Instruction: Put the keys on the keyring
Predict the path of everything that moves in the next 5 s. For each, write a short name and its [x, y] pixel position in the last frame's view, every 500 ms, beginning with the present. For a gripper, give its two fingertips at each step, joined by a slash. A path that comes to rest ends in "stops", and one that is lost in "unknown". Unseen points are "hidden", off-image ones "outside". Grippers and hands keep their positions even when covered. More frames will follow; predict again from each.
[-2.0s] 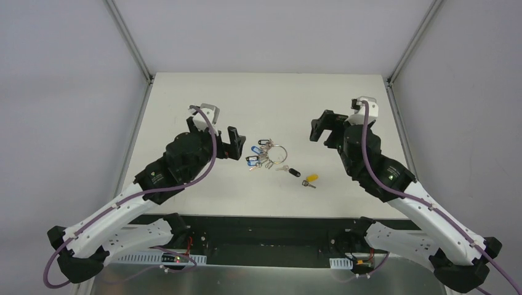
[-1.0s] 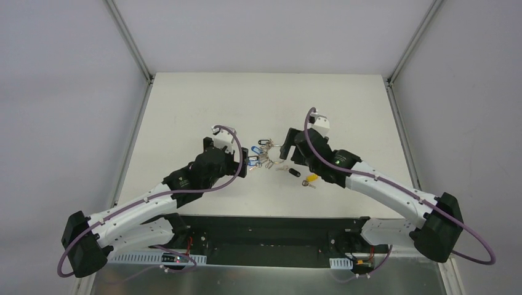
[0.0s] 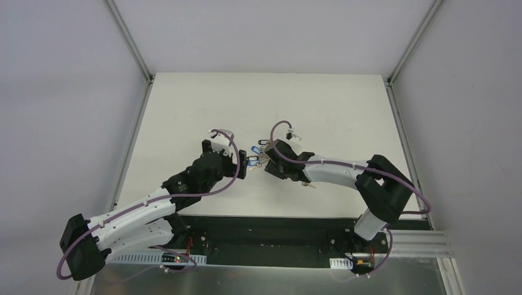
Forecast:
large keyring with tagged keys: [268, 154] [268, 154] [268, 154] [267, 155] [266, 160] [271, 173] [270, 179] [264, 182] [259, 184] [257, 186] [257, 188]
robot's left gripper: [224, 153]/[247, 160] [224, 153]/[247, 160] [224, 154]/[247, 161] [225, 154]/[247, 161] [228, 153]/[250, 162] [240, 160]/[256, 178] [252, 165]/[262, 186] [255, 162]/[263, 182] [256, 164]/[263, 181] [260, 172]/[261, 175] [260, 177]/[260, 177]
robot's right gripper: [267, 167]/[273, 170] [268, 168]/[272, 170] [270, 165]/[273, 166] [272, 168]/[272, 168] [275, 161]/[275, 161] [275, 164]/[275, 164] [271, 172]/[271, 172] [265, 175]/[265, 175] [262, 176]/[262, 176] [261, 177]/[261, 177] [254, 177]/[262, 175]

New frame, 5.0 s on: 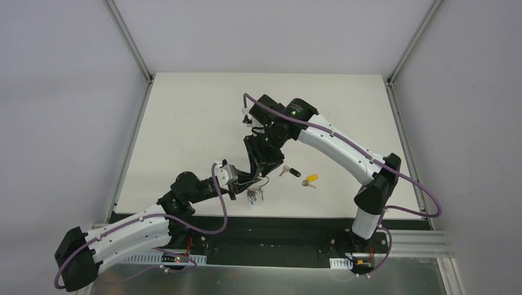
large keyring with tagged keys: [257, 188] [260, 187] [254, 180] [254, 181] [256, 181] [254, 182] [252, 181] [255, 180] stops
robot's left gripper: [260, 177]/[260, 177] [261, 179]/[261, 179] [259, 172]/[259, 172] [257, 170]/[257, 170] [257, 169]/[257, 169] [257, 170]/[257, 170] [257, 167]/[260, 172] [257, 169]/[259, 173] [256, 165]/[258, 171] stops
robot's right gripper: [253, 177]/[262, 175] [264, 165]/[281, 159] [263, 171]/[271, 165] [258, 169]/[263, 165] [256, 168]/[259, 166] [256, 166]/[256, 166] [254, 165]/[254, 165] [259, 158]/[259, 158] [261, 164]/[261, 164] stops

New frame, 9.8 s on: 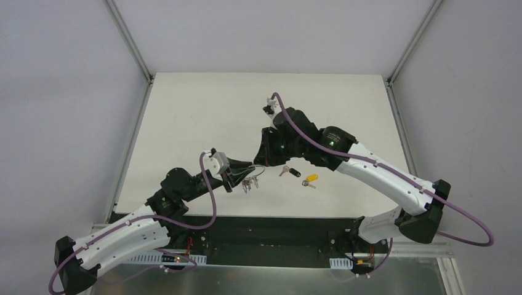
robot's right gripper: [256, 161]/[256, 161] [255, 161]/[255, 161] [255, 162]/[255, 162] [255, 162]/[255, 162] [256, 163]/[256, 163] [256, 163]/[256, 163] [256, 163]/[256, 163] [257, 163]/[257, 163] [255, 163]/[258, 162] [265, 156]/[273, 156] [298, 163]/[306, 164]

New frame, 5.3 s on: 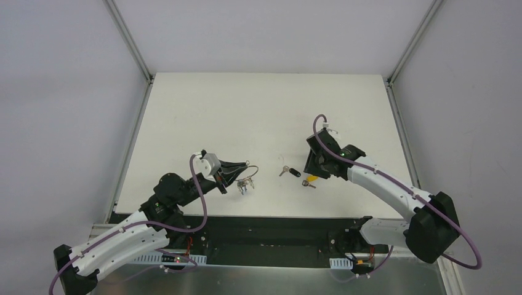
key with yellow tag: [310, 181] [310, 181] [310, 181] [310, 181] [310, 181] [309, 182] [298, 177] [287, 173] [273, 175] [259, 176] [254, 179]
robot's right gripper: [306, 170]/[313, 172] [306, 177]/[310, 179] [306, 176]/[310, 178] [307, 178]/[311, 180] [308, 179]/[311, 181] [308, 181]/[308, 181] [307, 172]/[307, 172] [292, 169]/[292, 169] [277, 165]/[277, 165] [262, 170]/[262, 170] [259, 172]/[259, 172]

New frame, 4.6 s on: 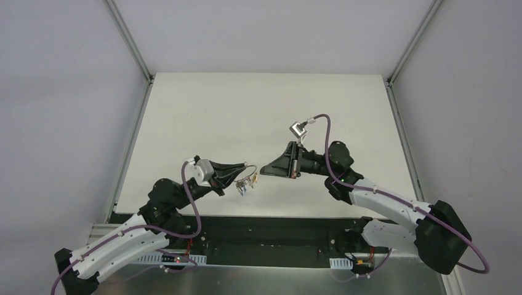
large keyring with tagged keys: [245, 178] [247, 181] [248, 184] [248, 186] [248, 187] [249, 188] [250, 188] [251, 189] [254, 198] [257, 205] [256, 206]
key with yellow tag: [255, 177] [254, 179] [254, 182] [253, 183] [254, 183] [254, 184] [254, 182] [253, 181] [272, 205] [288, 222] [288, 222]
robot's left gripper: [244, 165]/[244, 165] [246, 168]/[246, 168] [250, 171]/[250, 171] [249, 173]/[249, 173] [249, 174]/[249, 174] [250, 175]/[250, 175] [252, 176]/[252, 176] [252, 176]/[252, 176] [253, 175]/[253, 177] [252, 172]/[253, 175] [246, 164]/[249, 168]
robot's right gripper: [261, 171]/[261, 171] [259, 173]/[259, 173] [258, 176]/[258, 176] [255, 177]/[255, 177] [255, 177]/[255, 177] [255, 176]/[255, 176] [254, 174]/[254, 174] [257, 173]/[257, 173] [257, 172]/[257, 172] [262, 172]/[262, 172] [273, 180]/[277, 181]

